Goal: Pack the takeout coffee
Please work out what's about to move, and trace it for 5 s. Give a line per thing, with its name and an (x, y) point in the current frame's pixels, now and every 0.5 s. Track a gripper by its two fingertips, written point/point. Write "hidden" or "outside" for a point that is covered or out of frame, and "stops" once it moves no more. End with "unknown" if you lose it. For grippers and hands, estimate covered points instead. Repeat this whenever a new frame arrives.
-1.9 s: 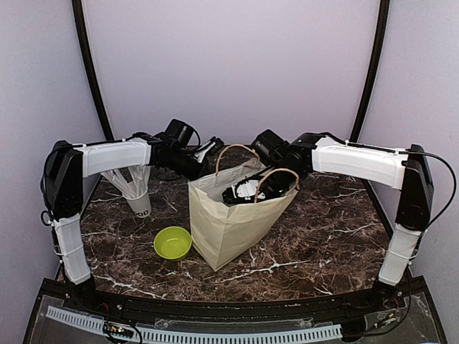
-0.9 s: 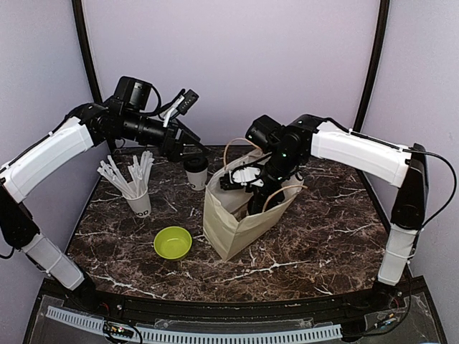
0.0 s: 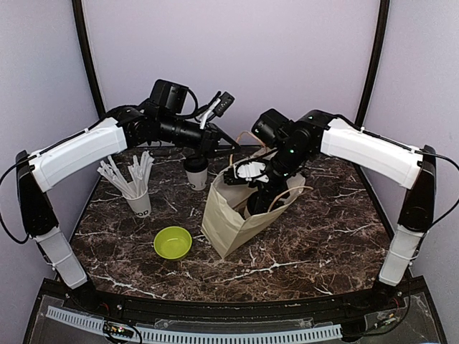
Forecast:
cream paper bag: (247, 203) (245, 201) (249, 200) (252, 200) (254, 201) (252, 198) (244, 191) stops
white coffee cup with black lid: (255, 209) (257, 205) (260, 205) (262, 207) (264, 208) (265, 209) hidden hidden hidden hidden hidden
robot's left gripper: (237, 147)/(239, 150) (240, 146)/(240, 146) (259, 166)/(259, 167) (278, 214)/(278, 215) (270, 190)/(270, 191) (251, 160)/(252, 161) (236, 137)/(243, 145) (208, 109)/(226, 126) (181, 122)/(200, 130) (188, 145)/(207, 152) (189, 152)/(207, 159)
robot's right gripper: (257, 215)/(252, 187) (272, 203)/(264, 171) (322, 145)/(330, 115) (317, 154)/(326, 131) (313, 153)/(321, 130) (305, 161)/(309, 143) (294, 168)/(300, 156) (294, 167)/(301, 155) (295, 174)/(303, 162) (297, 178)/(305, 166) (297, 179)/(305, 167)

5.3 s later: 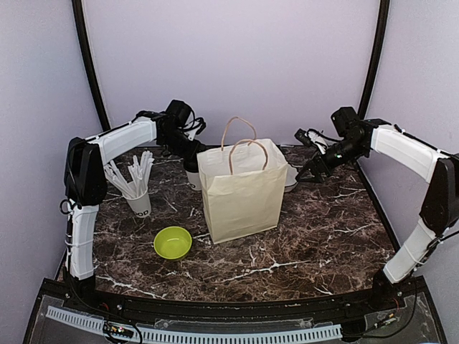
cream paper bag: (242, 191) (242, 191) (242, 191) (242, 191) (242, 191) (242, 191) (242, 191) (242, 191) (242, 191) (255, 193) (269, 195)
white coffee cup with black lid: (196, 173) (196, 173) (196, 173) (196, 173) (196, 173) (196, 173) (193, 161) (185, 137) (172, 119) (177, 144) (184, 176)
robot's left gripper: (189, 155)/(204, 160) (186, 154)/(203, 161) (187, 153)/(205, 161) (186, 153)/(205, 160) (184, 143)/(205, 151) (187, 156)/(207, 164) (188, 158)/(204, 164) (178, 128)/(195, 133) (148, 93)/(164, 100) (150, 120)/(157, 131) (164, 151)/(171, 162)
robot's right gripper: (297, 179)/(305, 168) (297, 179)/(305, 168) (297, 179)/(305, 168) (297, 181)/(305, 170) (297, 182)/(304, 171) (296, 182)/(304, 171) (296, 182)/(304, 171) (296, 171)/(304, 159) (287, 161)/(287, 141) (269, 184)/(267, 171) (284, 180)/(284, 180)

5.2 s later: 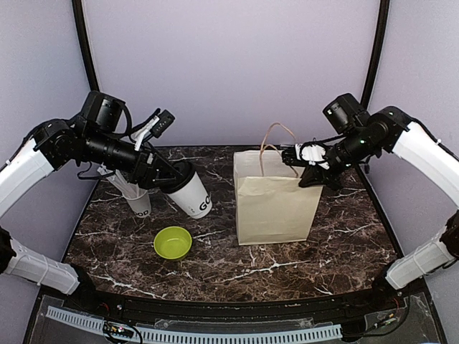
cream paper bag: (275, 196) (285, 195) stops
white coffee cup with black lid: (188, 191) (218, 211) (223, 217) (224, 223) (225, 223) (225, 223) (225, 223) (225, 223) (222, 224) (217, 202) (215, 165)
robot's left gripper: (172, 167)/(181, 179) (209, 190)/(221, 203) (214, 203)/(226, 218) (216, 203)/(232, 222) (219, 197)/(235, 214) (216, 203)/(230, 221) (217, 205)/(230, 222) (219, 205)/(231, 223) (218, 207)/(229, 223) (209, 182)/(222, 199) (194, 134)/(211, 150)
robot's right gripper: (301, 184)/(301, 184) (313, 195)/(311, 179) (320, 164)/(318, 142) (317, 162)/(314, 141) (317, 153)/(315, 133) (319, 152)/(317, 132) (319, 152)/(317, 132) (319, 152)/(318, 132) (320, 145)/(320, 126) (308, 133)/(309, 117) (304, 147)/(305, 136)

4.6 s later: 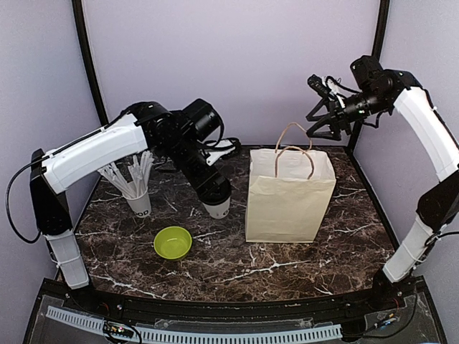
cream paper bag: (288, 193) (288, 193) (288, 193) (283, 201) (286, 211) (284, 213) (282, 213) (282, 215) (279, 221) stops
white coffee cup with black lid: hidden hidden hidden (293, 219) (297, 228) (294, 227) (290, 225) (288, 225) stops
white coffee cup with black lid: (216, 199) (216, 161) (223, 133) (244, 136) (260, 170) (263, 188) (264, 202) (257, 222) hidden hidden hidden
robot's left gripper: (207, 179)/(221, 195) (194, 132)/(211, 148) (201, 114)/(216, 130) (221, 114)/(232, 133) (235, 140)/(240, 169) (241, 160)/(249, 190) (248, 177)/(255, 209) (262, 207)/(265, 241) (257, 216)/(259, 250) (250, 209)/(253, 243) (254, 205)/(259, 239)
robot's right gripper: (308, 134)/(308, 119) (304, 148)/(305, 137) (301, 157)/(301, 153) (299, 163)/(299, 163) (302, 176)/(302, 175) (298, 161)/(298, 161) (294, 184)/(294, 184) (289, 193)/(289, 193) (291, 199)/(287, 188) (304, 183)/(295, 162) (301, 168)/(301, 158)

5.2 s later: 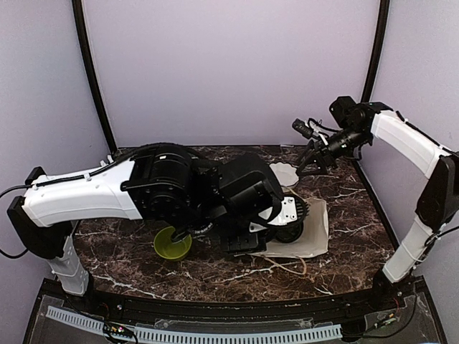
cream paper bag: (279, 224) (277, 226) (270, 226) (261, 226) (261, 221) (262, 219) (266, 221) (267, 222) (266, 222) (265, 217) (264, 209)
white coffee cup with black lid: (287, 227) (286, 228) (283, 229) (280, 229) (280, 226) (280, 225) (283, 227) (284, 228) (283, 227) (283, 223) (283, 216)
robot's left gripper: (256, 204)/(261, 238) (251, 207)/(254, 239) (249, 208)/(248, 239) (244, 204)/(241, 232) (248, 195)/(247, 223) (252, 198)/(249, 227) (256, 208)/(251, 236) (250, 201)/(246, 228) (248, 202)/(243, 228) (249, 200)/(245, 226) (248, 198)/(245, 223)
robot's right gripper: (298, 173)/(297, 164) (291, 182)/(293, 175) (281, 178)/(286, 173) (275, 180)/(281, 177) (273, 182)/(278, 178) (267, 192)/(271, 187) (266, 195)/(270, 189) (263, 198)/(266, 193) (261, 200)/(264, 195) stops

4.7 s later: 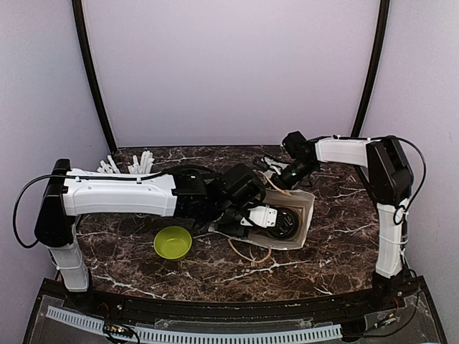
cream paper bag: (264, 216) (264, 206) (265, 202) (263, 205) (260, 209) (257, 212) (254, 214) (253, 219) (256, 225) (262, 230) (261, 232)
white coffee cup with black lid: (283, 222) (283, 213) (285, 211) (284, 215) (282, 218) (280, 222) (273, 229) (271, 236) (273, 242) (277, 248) (276, 250)
white coffee cup with black lid: hidden (252, 210) (255, 206) (253, 209) (250, 212) (248, 214) (245, 216) (243, 223) (246, 229) (250, 234) (250, 236)
brown cardboard cup carrier: (269, 218) (268, 215) hidden hidden hidden (263, 219) (258, 223) (256, 232) hidden hidden hidden
robot's left gripper: (249, 200)/(245, 225) (248, 197)/(246, 222) (252, 196)/(252, 220) (250, 202)/(251, 226) (249, 202)/(251, 225) (246, 200)/(248, 224) (245, 198)/(247, 222) (244, 204)/(245, 228) (242, 220)/(243, 243) (249, 223)/(250, 245) (250, 222)/(252, 245)
robot's right gripper: (260, 200)/(264, 195) (259, 196)/(264, 191) (268, 190)/(272, 185) (271, 195)/(275, 191) (271, 199)/(276, 195) (265, 201)/(271, 197) (260, 208)/(265, 203) (257, 216)/(261, 212) (262, 223)/(265, 219) (288, 188)/(293, 182) (294, 176)/(300, 169)

